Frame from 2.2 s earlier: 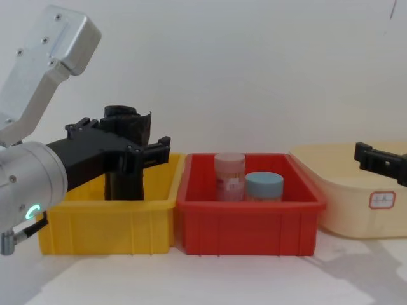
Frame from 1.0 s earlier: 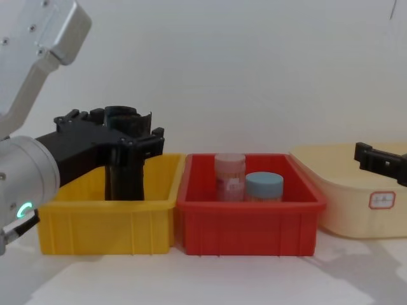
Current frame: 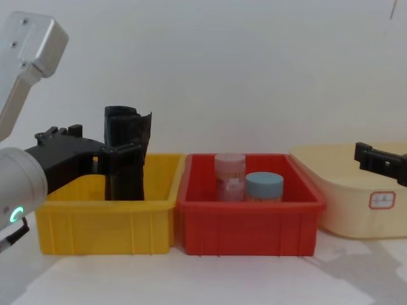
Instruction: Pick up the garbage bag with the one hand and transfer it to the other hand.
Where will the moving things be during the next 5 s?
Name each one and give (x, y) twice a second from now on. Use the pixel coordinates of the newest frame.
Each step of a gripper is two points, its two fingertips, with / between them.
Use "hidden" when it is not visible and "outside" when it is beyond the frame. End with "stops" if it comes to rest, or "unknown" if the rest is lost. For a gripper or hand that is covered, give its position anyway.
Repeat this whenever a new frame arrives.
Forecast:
black garbage bag roll: (128, 173) (128, 173) (128, 172) (136, 149) (165, 92) (212, 52) (280, 55) (333, 67) (353, 75) (357, 78) (358, 79)
left gripper: (138, 153)/(76, 133) (146, 147)/(90, 131) (149, 136)/(111, 127) (156, 108)/(122, 102) (188, 46)/(155, 42) (237, 2)/(206, 1) (307, 3)/(279, 2) (360, 12)/(334, 9) (380, 20)/(354, 15) (383, 23)/(357, 19) (384, 24)/(358, 20)
right gripper: (359, 152)/(406, 144) (359, 152)/(406, 144) (359, 152)/(406, 144) (359, 152)/(406, 144) (359, 152)/(406, 144) (359, 152)/(406, 144) (359, 152)/(406, 144) (359, 152)/(406, 144) (358, 151)/(406, 143) (350, 146)/(405, 136) (336, 138)/(396, 127)

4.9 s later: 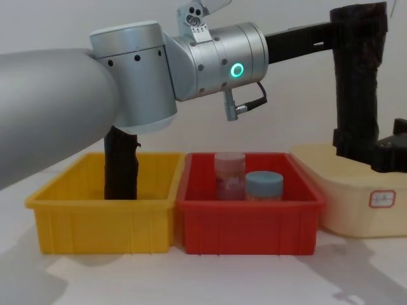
black garbage bag roll: (358, 79) (358, 79) (357, 79) (357, 79) (364, 79) (372, 78) hidden hidden hidden (375, 182) (375, 183)
left gripper: (384, 24)/(358, 20) (384, 24)/(358, 20) (384, 24)/(358, 20) (384, 24)/(358, 20) (390, 23)/(354, 23) (395, 23)/(350, 25) (396, 23)/(349, 26) (396, 23)/(349, 26) (396, 23)/(349, 26) (395, 23)/(348, 26) (360, 23)/(310, 25)
right gripper: (337, 139)/(398, 128) (333, 134)/(389, 125) (329, 129)/(379, 122) (326, 124)/(370, 119) (333, 122)/(377, 118) (341, 121)/(385, 117) outside outside outside (389, 98)/(406, 92) (360, 114)/(399, 106)

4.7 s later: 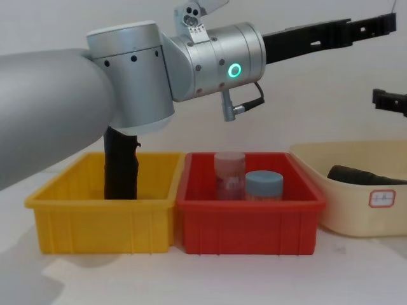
toothpick jar with blue lid: (264, 201) (264, 201) (264, 201) (264, 201) (264, 201) (264, 201) (264, 201) (263, 201) (263, 201) (265, 196) (268, 189)
left gripper: (392, 23)/(346, 26) (338, 23)/(286, 24) (280, 19)/(224, 17) (246, 13)/(187, 9) (236, 11)/(176, 5) (233, 9)/(172, 3) stops
right gripper: (376, 97)/(406, 90) (349, 126)/(393, 117) (323, 146)/(371, 136) (290, 158)/(336, 142) (264, 166)/(308, 149) (249, 172)/(291, 157) (250, 171)/(291, 161) (249, 176)/(285, 168) (248, 181)/(279, 174) (249, 178)/(280, 172) (252, 174)/(282, 167)

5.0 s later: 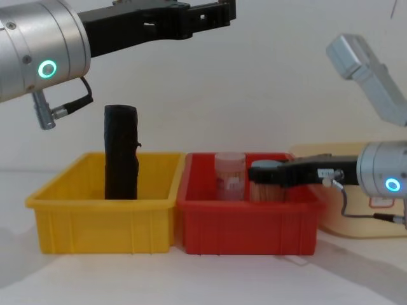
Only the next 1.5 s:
toothpick jar with blue lid: (268, 189) (302, 165) (336, 141) (369, 118)
right gripper: (252, 174)/(282, 167) (286, 149)/(317, 142) (321, 123)/(351, 118) (355, 98)/(385, 93)

